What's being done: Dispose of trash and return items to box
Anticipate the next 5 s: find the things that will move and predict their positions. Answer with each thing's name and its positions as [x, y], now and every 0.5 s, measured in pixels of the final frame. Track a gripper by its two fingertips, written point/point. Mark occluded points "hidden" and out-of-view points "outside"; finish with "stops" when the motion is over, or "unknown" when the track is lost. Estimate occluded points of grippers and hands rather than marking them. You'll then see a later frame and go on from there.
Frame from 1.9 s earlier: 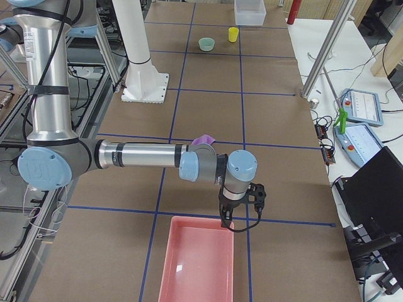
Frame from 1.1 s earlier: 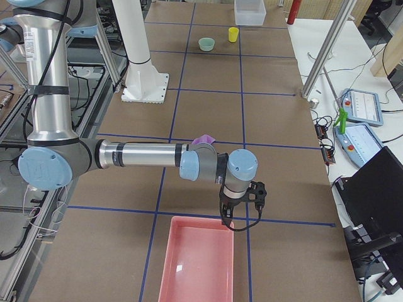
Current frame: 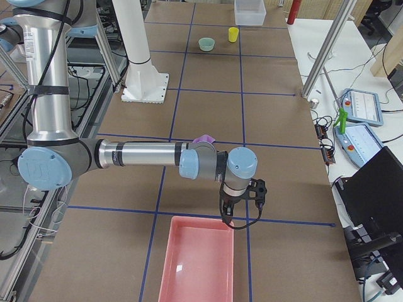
pale green bowl: [207, 44] [207, 44] [207, 44] [207, 44] [207, 44] [207, 44] [207, 44] [207, 44] [207, 44] [206, 42] [220, 21]
left gripper: [227, 223]/[227, 221] [228, 220]/[228, 218] [230, 217]/[230, 215] [230, 215]/[230, 212] stops
right gripper: outside outside outside outside [234, 26]/[234, 25] [225, 32]/[225, 30] [215, 38]/[215, 35] [207, 42]/[207, 40] [206, 43]/[206, 41] [205, 40]/[205, 38] [219, 20]/[219, 18]

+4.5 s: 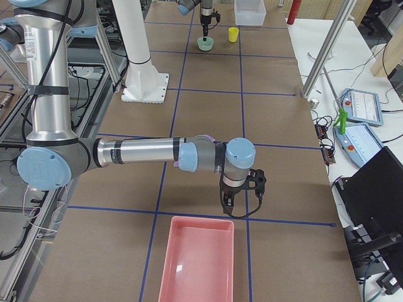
pale green bowl: [205, 43] [220, 22] hidden hidden hidden hidden [246, 3] [244, 6] [243, 9] stops
left gripper: [227, 214]/[227, 211] [227, 214]/[227, 211] [228, 212]/[228, 210] [229, 211]/[229, 208] [230, 209]/[230, 207] [231, 207]/[231, 204] [232, 204]/[232, 202] [231, 202]/[231, 199] [231, 199]/[231, 196] [227, 194]/[227, 192] [224, 190]/[224, 188]
right gripper: [205, 41]/[205, 39] [218, 21]/[218, 19] outside outside outside outside [241, 3]/[241, 1] [242, 3]/[242, 1] [244, 4]/[244, 1] outside outside

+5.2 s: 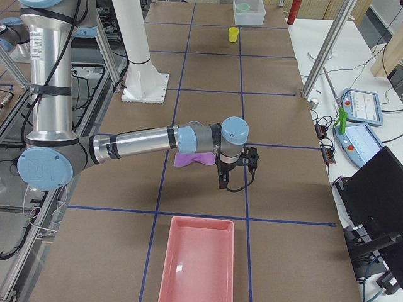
purple cloth: [196, 152] [196, 152] [196, 152] [196, 152] [197, 152] [201, 152] [208, 153] [213, 156] [215, 170] [215, 175] [214, 178]
left gripper: [223, 189]/[223, 186] [217, 178]/[217, 175] [211, 167]/[212, 163] [205, 157]/[207, 152] [203, 152]/[205, 150] [205, 150]/[206, 149] [208, 150]/[210, 148] [211, 152]/[212, 151] [211, 166]/[213, 165] [211, 171]/[213, 170] [211, 174]/[213, 173]
right gripper: outside outside outside outside outside outside outside [237, 20]/[236, 18] [235, 26]/[235, 23] [234, 29]/[234, 26] [233, 31]/[233, 28]

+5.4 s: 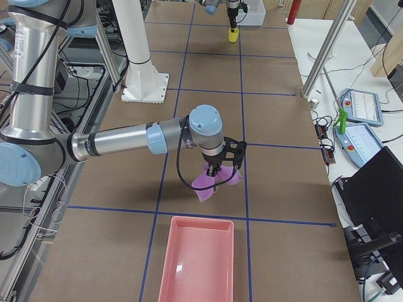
yellow cup: [233, 35] hidden hidden hidden hidden hidden hidden [247, 9] [246, 11] stops
purple cloth: [214, 181] [208, 218] [202, 255] [199, 270] [197, 278] stops
left gripper: [210, 176]/[212, 175] [207, 218]/[208, 217] [204, 261]/[204, 259] [206, 270]/[206, 266] [211, 264]/[211, 258] [218, 224]/[219, 220] [219, 204]/[220, 200] [220, 188]/[221, 184] stops
right gripper: [233, 32]/[233, 30] outside outside outside outside outside outside [245, 7]/[245, 5] [246, 9]/[244, 7] [246, 11]/[244, 8] outside

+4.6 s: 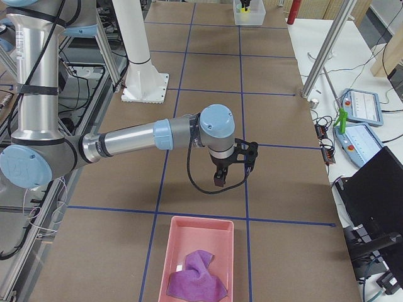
left gripper: [219, 186]/[220, 182] [219, 186]/[220, 183] [217, 189]/[218, 186] [212, 196]/[213, 194] [207, 204]/[208, 201] [208, 209]/[208, 206] [217, 210]/[218, 208] [227, 212]/[227, 209] [229, 213]/[229, 211] [229, 215]/[229, 212] [228, 216]/[228, 214]

